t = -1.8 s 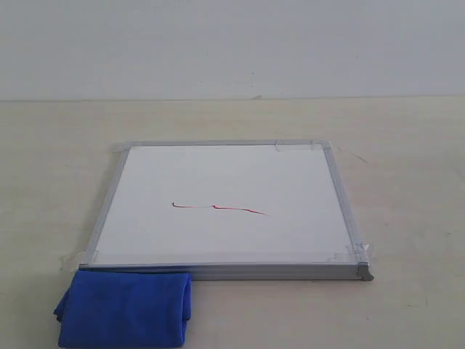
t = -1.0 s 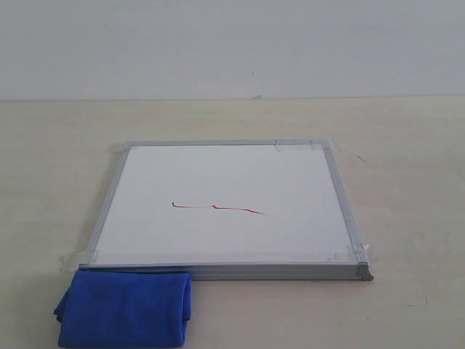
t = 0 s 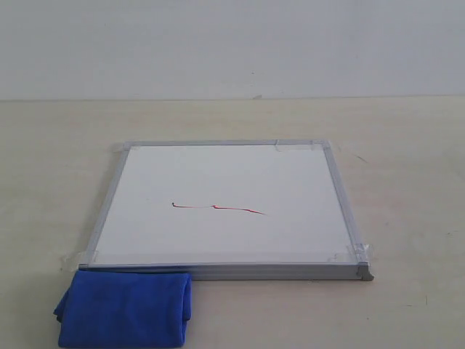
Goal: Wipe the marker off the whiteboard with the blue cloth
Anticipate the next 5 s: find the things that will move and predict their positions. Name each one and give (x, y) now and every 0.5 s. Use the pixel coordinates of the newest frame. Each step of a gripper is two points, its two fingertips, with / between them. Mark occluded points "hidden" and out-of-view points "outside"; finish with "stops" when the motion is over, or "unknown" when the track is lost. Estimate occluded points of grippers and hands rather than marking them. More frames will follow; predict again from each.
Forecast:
robot's right gripper: outside outside outside outside (254, 131)/(270, 84) (119, 284)/(131, 216) (122, 326)/(137, 257) (125, 337)/(138, 269) (105, 337)/(120, 268) (104, 337)/(118, 268) outside/(127, 284)

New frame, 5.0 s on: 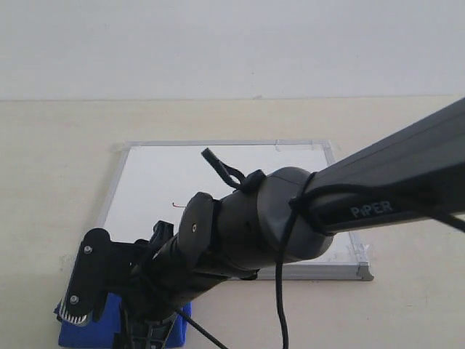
blue cloth: (125, 309) (124, 313) (120, 318) (208, 190) (251, 161) (264, 199) (210, 230) (257, 196) (199, 220) (176, 218) (221, 185)
robot's right gripper: outside/(127, 284) (114, 344)/(129, 287) (115, 324)/(119, 312) (173, 153)/(180, 146) (250, 183)/(257, 178) (256, 207)/(262, 203) (204, 243)/(210, 237) (249, 203)/(255, 199) (181, 238)/(186, 231) (233, 191)/(240, 187) (222, 188)/(229, 184)

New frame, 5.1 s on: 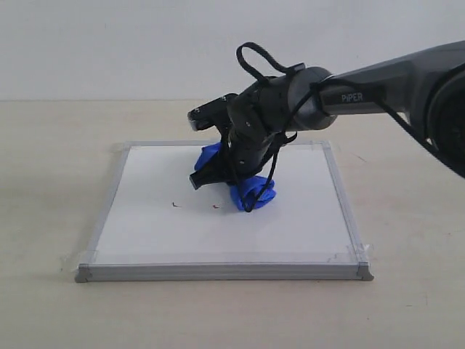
blue cloth: (235, 177) (169, 213) (193, 204) (216, 195) (198, 203) (180, 207) (177, 199) (175, 191) (181, 187) (171, 194) (170, 195)
robot's right gripper: (230, 185)/(237, 181) (165, 230)/(170, 223) (258, 198)/(262, 192) (199, 218)/(204, 212) (207, 216)/(211, 209) (188, 194)/(194, 189) (190, 195)/(195, 189) (123, 222)/(129, 216) (145, 214)/(151, 208) (210, 181)/(216, 176) (151, 206)/(157, 200)

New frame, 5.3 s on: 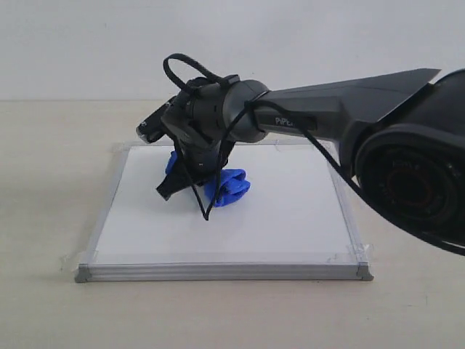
blue cloth: (207, 178) (267, 132) (379, 177) (381, 187) (375, 190) stops
robot's right gripper: (199, 178)/(204, 173) (255, 130)/(262, 126) (363, 172)/(373, 171) (358, 189)/(367, 187) (365, 187)/(374, 185) (341, 196)/(386, 187) (340, 173)/(383, 165) (369, 169)/(369, 169) (367, 193)/(367, 193) (361, 180)/(361, 180) (367, 156)/(367, 156)

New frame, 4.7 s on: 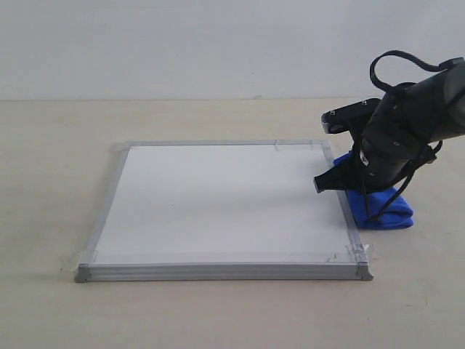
robot's right gripper: (360, 189)/(360, 189) (381, 138)/(381, 138) (431, 137)/(431, 137) outside outside outside outside outside outside stops

